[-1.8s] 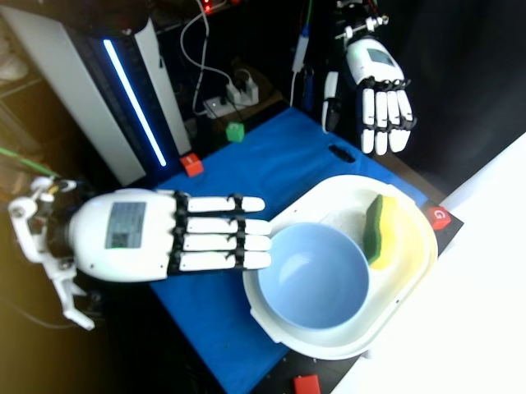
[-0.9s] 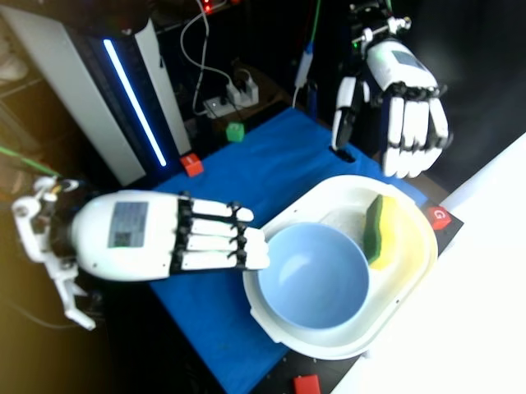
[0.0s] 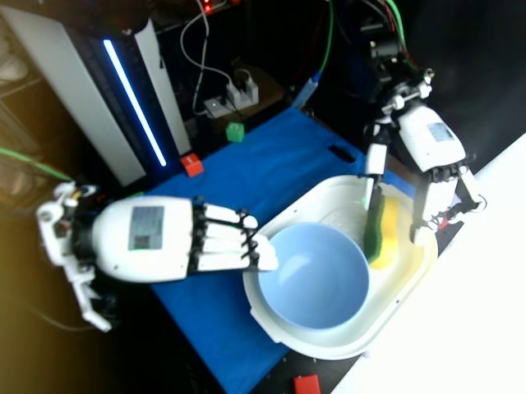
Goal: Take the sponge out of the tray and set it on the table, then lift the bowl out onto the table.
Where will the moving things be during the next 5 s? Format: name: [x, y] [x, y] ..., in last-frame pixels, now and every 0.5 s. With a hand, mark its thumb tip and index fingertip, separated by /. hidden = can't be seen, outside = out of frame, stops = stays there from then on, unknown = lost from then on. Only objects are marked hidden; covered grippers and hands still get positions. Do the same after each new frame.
yellow and green sponge: [381, 231] [383, 225] [377, 183] [346, 139] [296, 122] [277, 136] [279, 155] [279, 163] stops
left robot hand: [232, 223]/[257, 225] [234, 222]/[256, 224] [234, 220]/[254, 224] [229, 220]/[251, 224] [227, 220]/[250, 224] [228, 222]/[251, 225] [229, 223]/[251, 226] [233, 224]/[256, 226] [241, 227]/[275, 225] [257, 231]/[308, 230] [278, 236]/[345, 238]
right robot hand: [369, 210]/[419, 244] [372, 214]/[403, 230] [366, 168]/[391, 175] [337, 122]/[353, 129] [291, 107]/[296, 118] [264, 105]/[268, 126] [250, 99]/[259, 131] [260, 104]/[281, 138] [287, 120]/[323, 150] [295, 129]/[334, 160] [288, 135]/[325, 167]

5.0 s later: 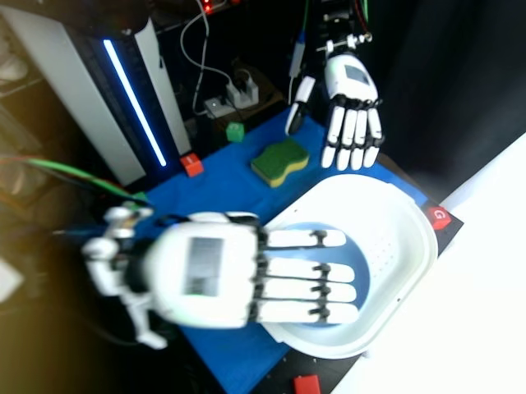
light blue bowl: [315, 275] [312, 275] [310, 274] [311, 281] [311, 283] [315, 285] [315, 289] [311, 290] [307, 287] [304, 283] [301, 278]
white perforated tray: [340, 266] [340, 266] [340, 266] [340, 267] [340, 267] [341, 267] [338, 269] [335, 270] [332, 271] stops
left robot hand: [278, 236]/[345, 238] [287, 233]/[351, 237] [296, 231]/[356, 235] [291, 232]/[346, 243] [286, 241]/[342, 257] [280, 252]/[336, 269] [278, 258]/[321, 266] [276, 258]/[312, 259] [273, 251]/[309, 252] [269, 242]/[305, 242] [265, 233]/[302, 231]
right robot hand: [288, 135]/[325, 167] [287, 135]/[324, 168] [286, 136]/[322, 169] [285, 138]/[320, 171] [285, 139]/[320, 172] stops

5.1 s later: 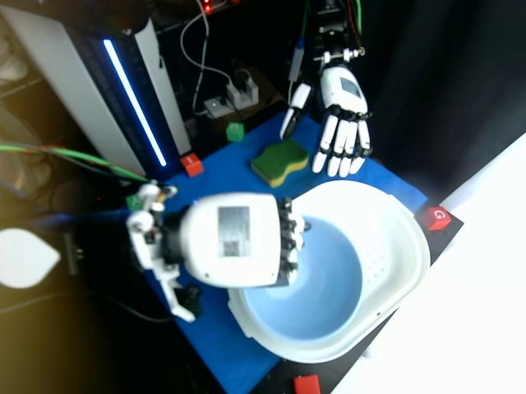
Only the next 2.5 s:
light blue bowl: [301, 277] [271, 221] [242, 165] [231, 167] [219, 175] [213, 175]
left robot hand: [264, 231]/[301, 229] [233, 188]/[261, 179] [201, 144]/[222, 129] [196, 154]/[217, 143] [197, 153]/[225, 132] [185, 156]/[225, 129]
right robot hand: [283, 140]/[316, 172] [291, 134]/[328, 164] [298, 128]/[339, 157] stops

